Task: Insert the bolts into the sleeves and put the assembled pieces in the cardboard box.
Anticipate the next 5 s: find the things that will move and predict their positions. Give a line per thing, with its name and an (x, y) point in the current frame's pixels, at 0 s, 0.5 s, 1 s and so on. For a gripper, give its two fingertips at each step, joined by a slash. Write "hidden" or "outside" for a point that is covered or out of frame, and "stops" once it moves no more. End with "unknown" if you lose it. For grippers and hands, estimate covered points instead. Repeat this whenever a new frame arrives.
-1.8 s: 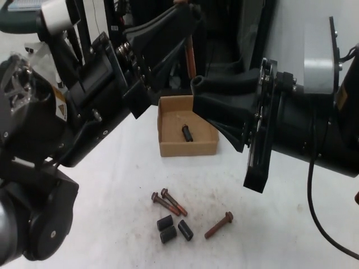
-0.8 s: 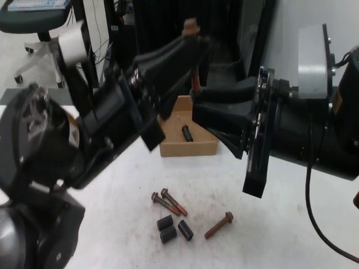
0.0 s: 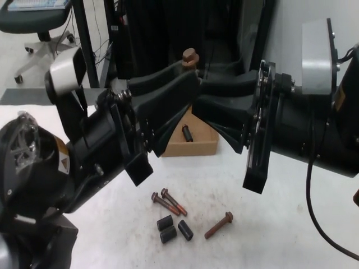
rusty bolt: (197, 85) (201, 101) (211, 84) (210, 86) (209, 89) (204, 92) (194, 95) (193, 108) (195, 123) hidden hidden
black sleeve: (199, 90) (200, 90) (209, 74) (208, 78) (207, 82) (202, 86) (193, 91) (192, 105) (192, 122) hidden hidden
bolt with black sleeve: (187, 134) (187, 134) (187, 134) (187, 134) (187, 134) (187, 134) (187, 134) (184, 137) (179, 141) hidden hidden
left gripper: (197, 77)/(183, 63) (196, 73)/(182, 58) outside outside outside (93, 223)/(100, 208) (93, 223)/(100, 208) (108, 228)/(114, 212) (127, 235)/(132, 217) (188, 232)/(187, 215) (215, 231)/(209, 216)
right gripper: (193, 103)/(199, 85) (193, 104)/(199, 86) (204, 83)/(210, 68) (203, 84)/(210, 74) (202, 86)/(210, 79) (198, 89)/(206, 84) (189, 93)/(198, 89) (204, 82)/(213, 72) (226, 68)/(234, 49) (286, 153)/(289, 139) (318, 196)/(319, 184)

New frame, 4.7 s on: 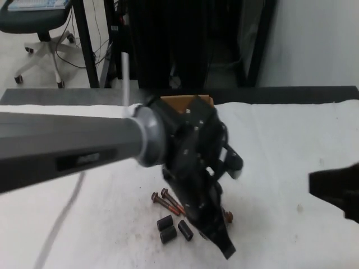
rusty bolt: (219, 225) (219, 225) (219, 225) (219, 225) (219, 225) (219, 225) hidden (88, 133) (65, 189) (58, 200) (58, 200)
left gripper: (213, 231)/(209, 214) (215, 231)/(209, 218) (218, 232)/(210, 221) (221, 230)/(213, 221) (224, 227)/(217, 220) (218, 199)/(213, 193) (206, 132)/(200, 126) (96, 119)/(90, 114) (73, 177)/(63, 170) (66, 187)/(55, 180) (66, 187)/(55, 180)
right gripper: (310, 187)/(311, 175) (324, 203)/(325, 190) (339, 218)/(340, 205) (342, 222)/(343, 209) (342, 222)/(343, 210) (339, 222)/(340, 209) (333, 220)/(334, 207) (259, 203)/(259, 193) (197, 195)/(210, 189) (173, 216)/(187, 212) (175, 224)/(190, 219)

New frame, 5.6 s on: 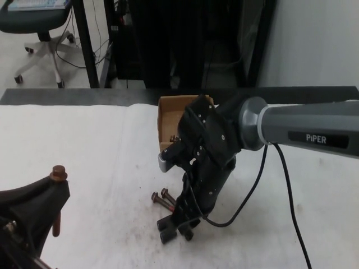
rusty bolt: (57, 200) (57, 200) (57, 200) (57, 132) (105, 56) (153, 29) (164, 33) (166, 36) (165, 35) (167, 38) (167, 40)
black sleeve: (186, 230) (186, 230) (186, 230) (171, 99) (182, 88) (186, 128) (180, 108) (181, 71) (178, 87) (171, 96) (171, 96)
left gripper: (67, 188)/(56, 181) (67, 188)/(56, 181) (67, 188)/(56, 181) (61, 117)/(49, 110) (105, 35)/(94, 30) (158, 9)/(147, 3) (173, 16)/(161, 7) (174, 22)/(162, 12) (173, 20)/(162, 11) (174, 24)/(163, 14) (175, 25)/(163, 15)
right gripper: (177, 229)/(193, 224) (179, 234)/(193, 228) (181, 234)/(191, 228) (166, 108)/(174, 97) (177, 101)/(183, 85) (180, 141)/(185, 125) (174, 121)/(180, 105) (174, 85)/(181, 68) (171, 101)/(178, 83) (164, 110)/(171, 94) (165, 110)/(171, 94)

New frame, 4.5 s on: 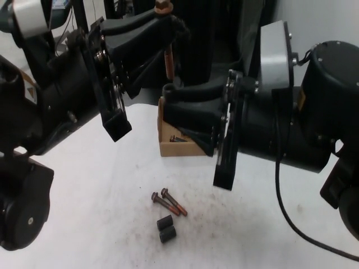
rusty bolt: (167, 38) (167, 40) (168, 41) (170, 46) (171, 52) (170, 54) (167, 55) (168, 56) (171, 75) (175, 100) (182, 96)
black sleeve: (171, 96) (171, 96) (172, 94) (173, 91) (173, 90) (173, 90) (173, 90) (173, 90) (173, 90) (174, 89) (180, 87)
left gripper: (174, 24)/(163, 14) (175, 25)/(163, 15) (176, 27)/(164, 17) (178, 32)/(166, 22) (180, 39)/(168, 28) (181, 41)/(168, 27) (181, 42)/(167, 25) (183, 42)/(169, 25) (185, 43)/(172, 28) (185, 45)/(172, 31) outside
right gripper: (164, 110)/(171, 94) (165, 110)/(171, 94) (165, 108)/(172, 91) (166, 105)/(173, 88) (167, 104)/(173, 87) (167, 103)/(173, 86) (167, 103)/(173, 86) (167, 103)/(173, 86) (167, 103)/(173, 86) (167, 102)/(174, 86) (174, 97)/(181, 83)

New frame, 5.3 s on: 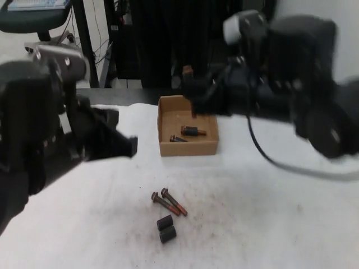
rusty bolt: (191, 91) (182, 89) (185, 114) (190, 122) (191, 123) hidden hidden hidden hidden hidden hidden
black sleeve: (189, 83) (180, 83) (182, 109) (187, 118) hidden hidden hidden hidden hidden hidden hidden
rusty bolt: (174, 202) (174, 202) (174, 202) (174, 202) (174, 202) (174, 202) (174, 202) (174, 202) (175, 201) (176, 201) (181, 197)
left gripper: (111, 130)/(116, 114) (109, 163)/(116, 149) (112, 168)/(119, 154) (109, 179)/(116, 165) (103, 209)/(109, 194) (100, 221)/(106, 207) (99, 223)/(106, 208) (99, 224)/(106, 210) (99, 225)/(106, 210) (99, 225)/(106, 210) (108, 231)/(116, 217)
right gripper: (184, 91)/(190, 80) (174, 87)/(184, 81) (173, 100)/(187, 97) (173, 105)/(189, 102) (171, 134)/(183, 128) (169, 157)/(180, 150) (168, 176)/(179, 169) (167, 195)/(179, 189) (168, 199)/(178, 194) (169, 200)/(177, 195) (173, 197)/(180, 192)

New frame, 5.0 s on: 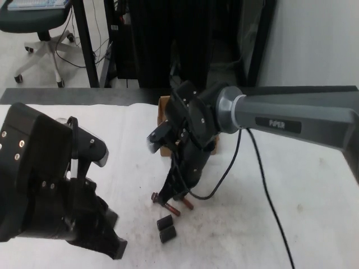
rusty bolt: (181, 197) (201, 108) (264, 149) (297, 159) (302, 175) (301, 179) stops
left gripper: (108, 231)/(116, 217) (147, 243)/(154, 230) (169, 233)/(162, 220) (167, 227)/(160, 216) (166, 228)/(158, 218) (166, 230)/(159, 219) (166, 230)/(160, 219) (166, 232)/(160, 220) (166, 231)/(160, 219) stops
right gripper: (173, 197)/(180, 192) (195, 110)/(203, 104) (252, 142)/(255, 130) (285, 151)/(288, 138) (289, 167)/(292, 153) (288, 171)/(291, 157) stops

